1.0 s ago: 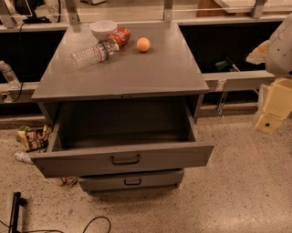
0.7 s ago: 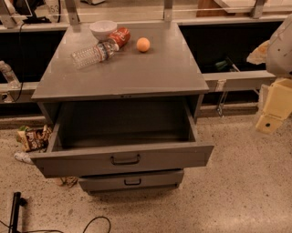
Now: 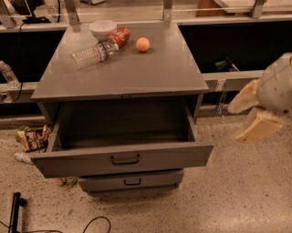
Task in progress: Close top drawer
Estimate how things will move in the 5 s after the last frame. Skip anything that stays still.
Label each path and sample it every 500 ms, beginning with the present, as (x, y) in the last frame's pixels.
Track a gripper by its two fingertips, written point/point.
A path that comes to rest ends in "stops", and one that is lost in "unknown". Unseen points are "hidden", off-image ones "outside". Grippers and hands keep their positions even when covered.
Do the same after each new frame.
gray top drawer: (123, 137) (123, 137) (123, 137) (123, 137) (123, 137) (123, 137) (123, 134) (123, 129) (123, 122) (123, 119) (123, 118)
robot gripper with yellow fingers: (229, 110)/(236, 137) (214, 129)/(214, 138) (196, 144)/(196, 149) (194, 147)/(194, 152) (186, 153)/(186, 158) (176, 157)/(177, 162) (171, 154)/(171, 159) (168, 148)/(168, 152) (167, 137)/(168, 142) (167, 132)/(167, 137) (168, 135)/(169, 139)

